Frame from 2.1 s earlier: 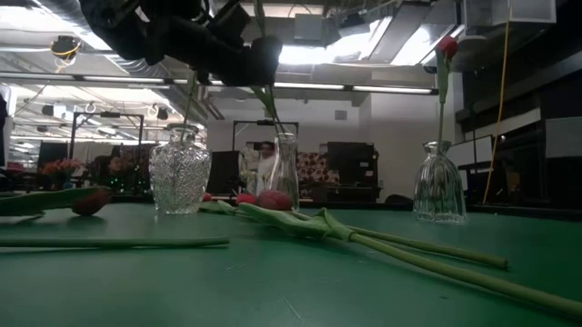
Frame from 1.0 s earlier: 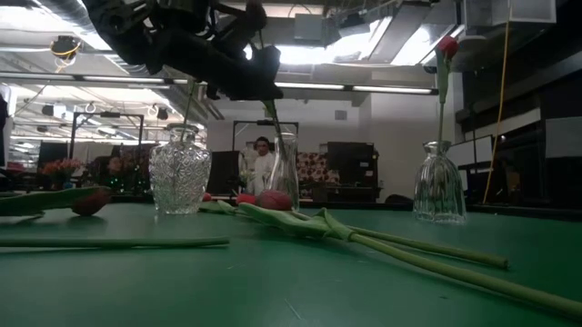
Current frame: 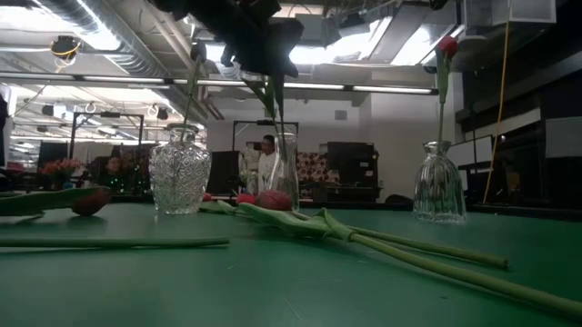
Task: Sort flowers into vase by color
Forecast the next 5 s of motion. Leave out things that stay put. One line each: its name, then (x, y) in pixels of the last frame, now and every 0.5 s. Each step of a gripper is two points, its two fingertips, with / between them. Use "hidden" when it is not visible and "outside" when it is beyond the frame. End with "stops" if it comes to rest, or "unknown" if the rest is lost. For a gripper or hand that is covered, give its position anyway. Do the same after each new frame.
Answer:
robot's left gripper: (284, 75)/(297, 74) (283, 68)/(296, 68) (284, 66)/(296, 62) (283, 69)/(294, 66) (279, 75)/(288, 74) (275, 75)/(285, 77) (266, 74)/(276, 79) (262, 68)/(271, 75) (261, 70)/(269, 77) (249, 82)/(255, 90) (245, 86)/(250, 93)
robot's right gripper: outside outside outside outside outside outside/(389, 8) outside/(388, 9) (399, 9)/(391, 26) (399, 17)/(394, 33) (395, 6)/(388, 24) outside/(347, 15)

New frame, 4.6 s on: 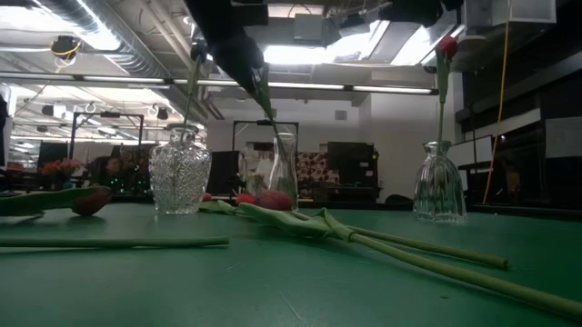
robot's left gripper: (247, 84)/(252, 91) (245, 86)/(249, 94) (242, 77)/(246, 84) (245, 78)/(250, 84) (246, 76)/(251, 82) (248, 70)/(254, 73) (248, 46)/(253, 42) outside outside outside (163, 41)/(172, 18)
robot's right gripper: outside/(381, 15) (336, 2)/(332, 20) (278, 48)/(282, 63) (250, 55)/(257, 69) (256, 71)/(266, 78) (259, 71)/(270, 79) (264, 78)/(278, 84) (294, 59)/(303, 66) outside/(371, 1) outside outside/(446, 10)

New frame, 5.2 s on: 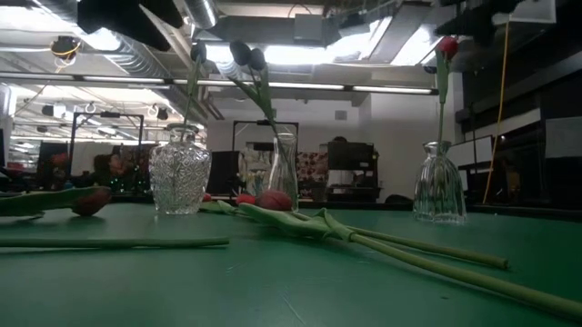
dark blue tulip: (187, 111) (187, 111) (187, 111) (187, 111) (187, 111) (187, 111) (187, 111) (187, 111) (187, 111) (186, 109) (195, 94)
red tulip: (442, 111) (415, 103) (410, 104) stops
robot's left gripper: (169, 50)/(179, 29) (179, 33)/(190, 3) outside outside outside (167, 56)/(187, 43) (172, 84)/(193, 80) (176, 90)/(199, 86) (182, 113)/(198, 110) (192, 110)/(193, 110) (202, 96)/(203, 96)
robot's right gripper: (442, 3)/(436, 33) outside/(440, 7) outside outside/(495, 15) outside outside outside outside outside stops

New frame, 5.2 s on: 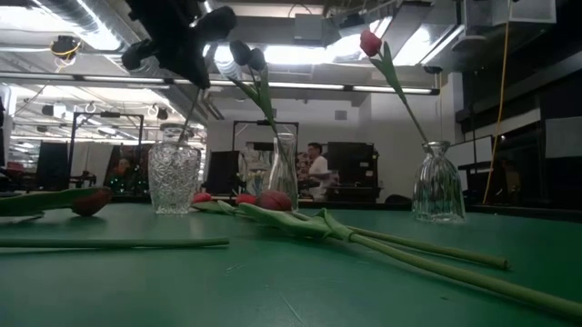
dark blue tulip: (200, 86) (207, 65) (217, 39) (242, 15) (284, 12) (302, 23) (293, 42) (291, 68) (295, 85) (296, 95) (290, 115)
robot's left gripper: (207, 87)/(208, 87) (216, 65)/(217, 65) (221, 45)/(222, 44) outside outside (303, 27)/(304, 27) (296, 50)/(297, 50) (295, 63)/(296, 63) (297, 82)/(298, 82) (304, 93)/(305, 92) (287, 89)/(299, 89)

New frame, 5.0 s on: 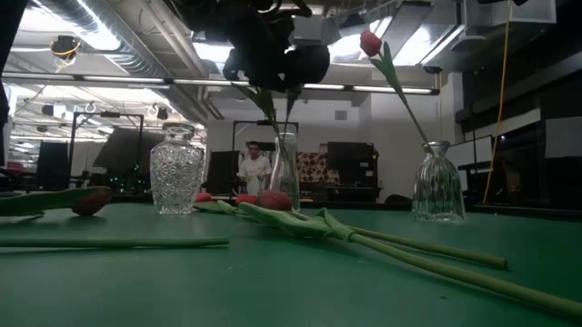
dark blue tulip: (290, 115) (302, 116) stops
red tulip: (341, 227) (341, 227) (341, 227) (341, 227) (341, 227) (341, 227) (341, 227) (342, 227) (343, 200) (344, 133) (345, 67)
robot's left gripper: (287, 89)/(299, 89) (294, 84)/(308, 84) (307, 62)/(322, 61) outside outside outside outside outside outside outside outside
robot's right gripper: outside outside outside/(485, 4) (479, 2)/(460, 37) outside/(455, 41) (334, 100)/(349, 125) (301, 188)/(329, 194) (301, 226)/(331, 228) (320, 232)/(333, 233) (317, 169)/(319, 170) (323, 68)/(324, 69)

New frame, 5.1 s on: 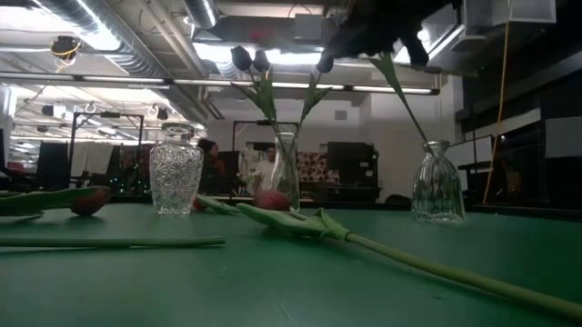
red tulip: (346, 54) hidden hidden hidden hidden hidden (414, 13) (422, 22) (450, 14) (457, 7) (438, 4)
robot's right gripper: (327, 53)/(328, 54) outside outside outside outside outside outside (409, 9)/(409, 9) outside outside outside

